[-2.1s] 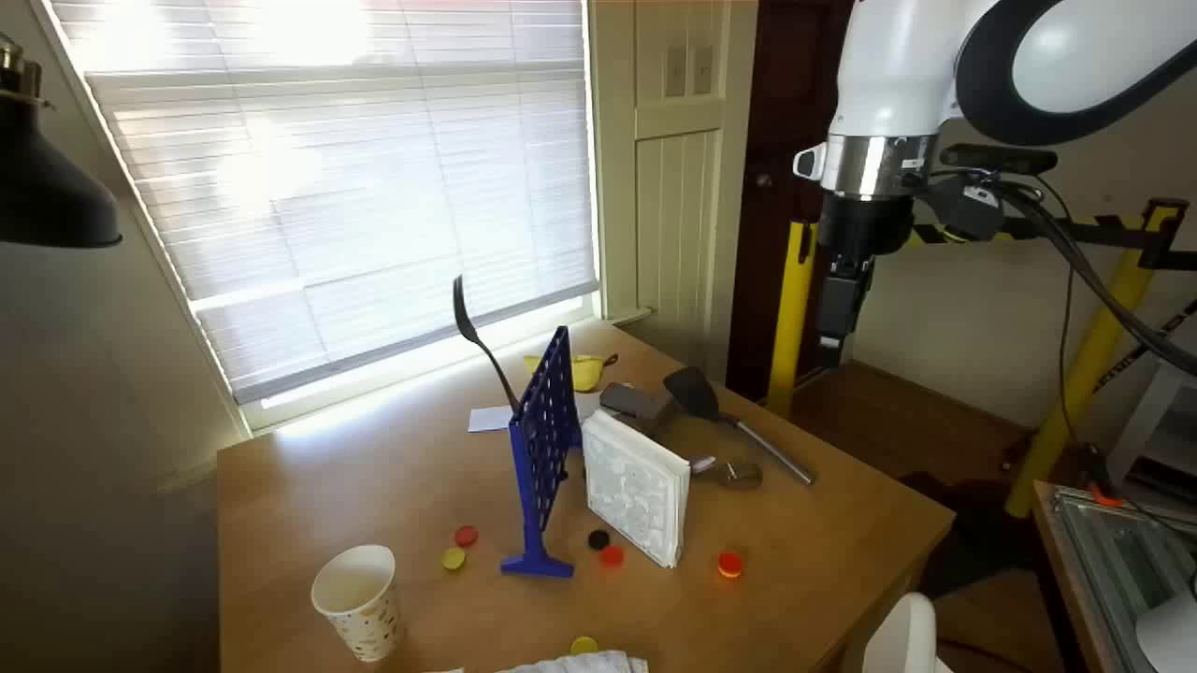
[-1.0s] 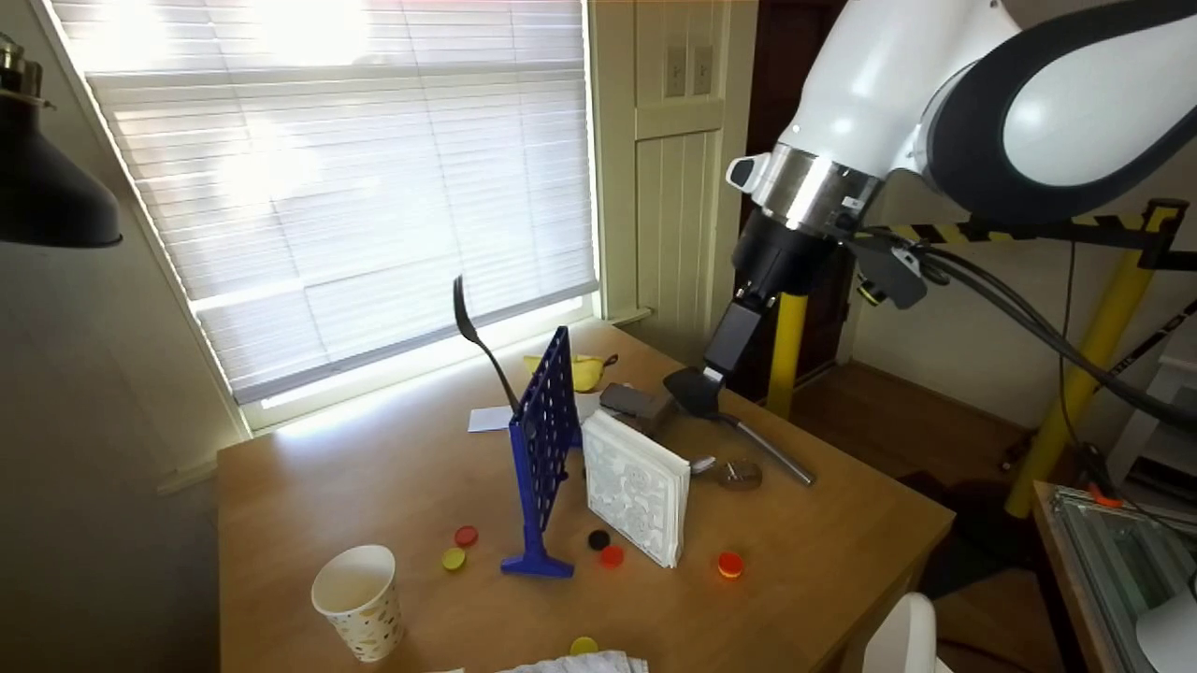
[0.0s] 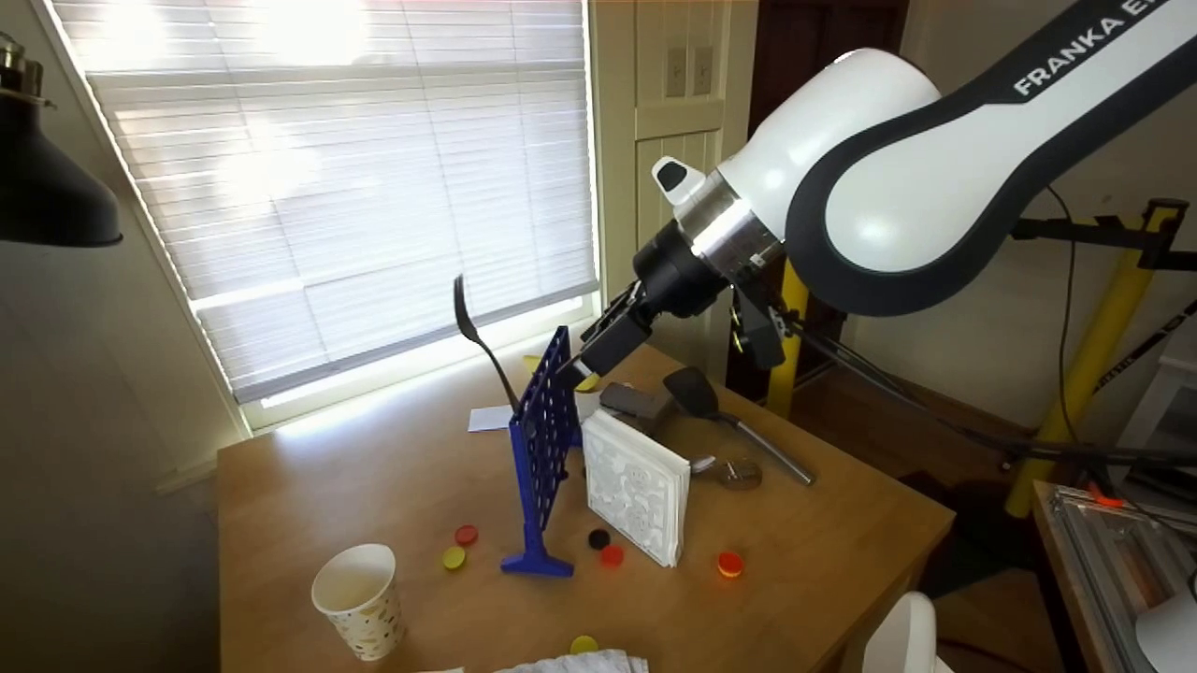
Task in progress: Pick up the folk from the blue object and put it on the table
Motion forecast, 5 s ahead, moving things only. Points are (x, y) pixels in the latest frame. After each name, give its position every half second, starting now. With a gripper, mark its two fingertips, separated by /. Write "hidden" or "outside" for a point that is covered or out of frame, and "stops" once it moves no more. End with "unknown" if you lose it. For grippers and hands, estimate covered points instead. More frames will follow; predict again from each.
gripper: (586, 344)/(564, 381) (582, 342)/(560, 378) (552, 305)/(525, 334) (535, 312)/(507, 341) (524, 327)/(496, 355) (510, 349)/(493, 367) (493, 353)/(492, 354) (476, 313)/(476, 313) (499, 291)/(496, 292) (572, 334)/(556, 350) (551, 317)/(522, 339)

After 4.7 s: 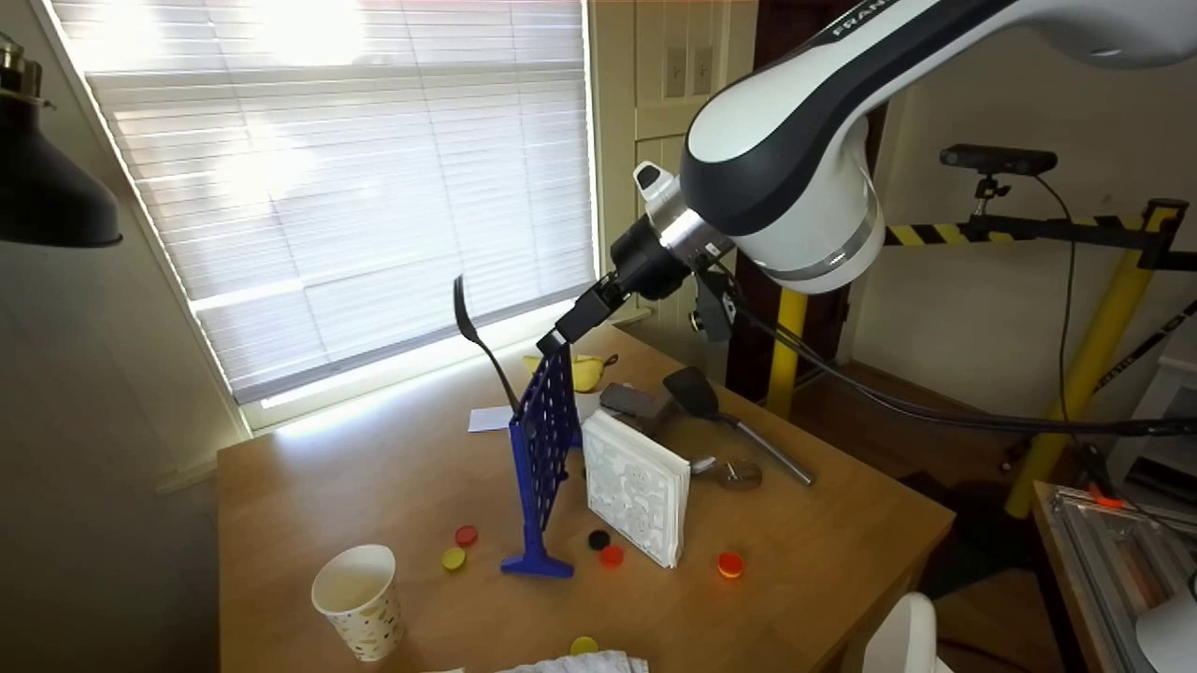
metal fork: (488, 351) (488, 351) (488, 351) (488, 351) (484, 351) (478, 348) (471, 317) (519, 334) (595, 408) (632, 456) (657, 497)
gripper: (568, 329)/(545, 350) (534, 311)/(503, 333) (518, 327)/(486, 352) (503, 343)/(472, 368) (479, 354)/(466, 365) (467, 349)/(463, 352) (449, 310)/(446, 312) (497, 319)/(494, 322) (588, 411)/(588, 415) (622, 450)/(622, 456) (640, 499)/(640, 505)

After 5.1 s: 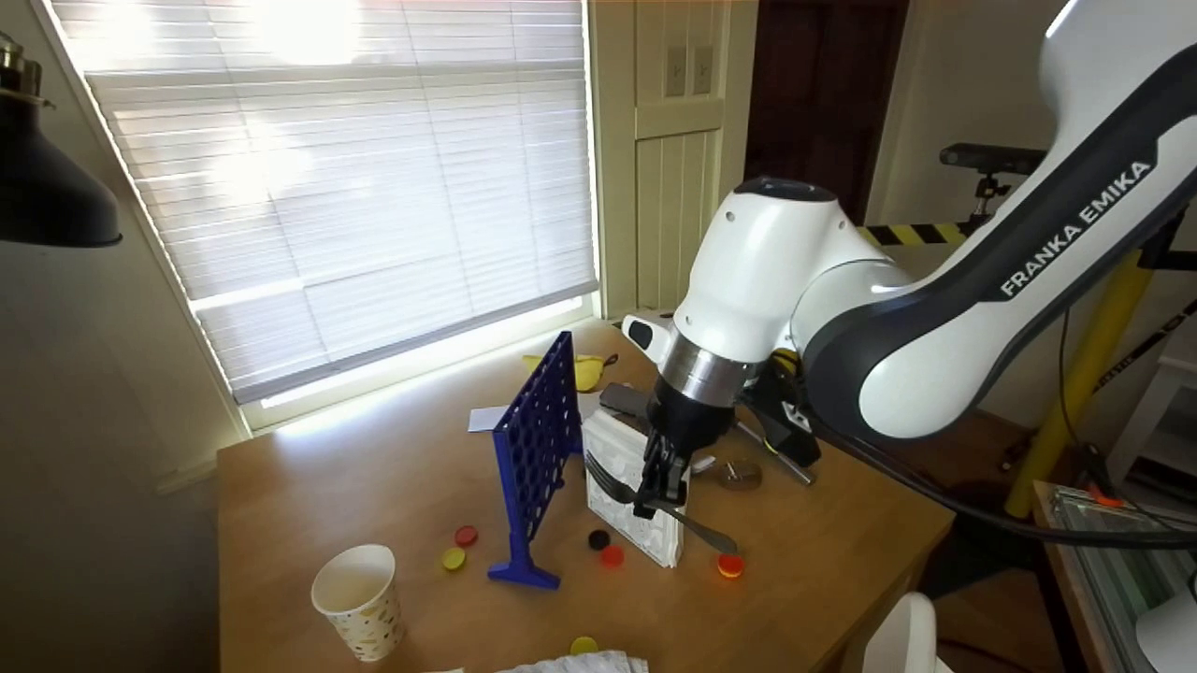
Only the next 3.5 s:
metal fork: (658, 505) (668, 529) (683, 554) (702, 574) (709, 599) (709, 611) stops
gripper: (641, 505)/(641, 512) (653, 525)/(653, 532) (666, 552)/(666, 558) (688, 575)/(688, 582) (699, 581)/(700, 593) (689, 564)/(694, 615) (690, 483)/(678, 557) unknown

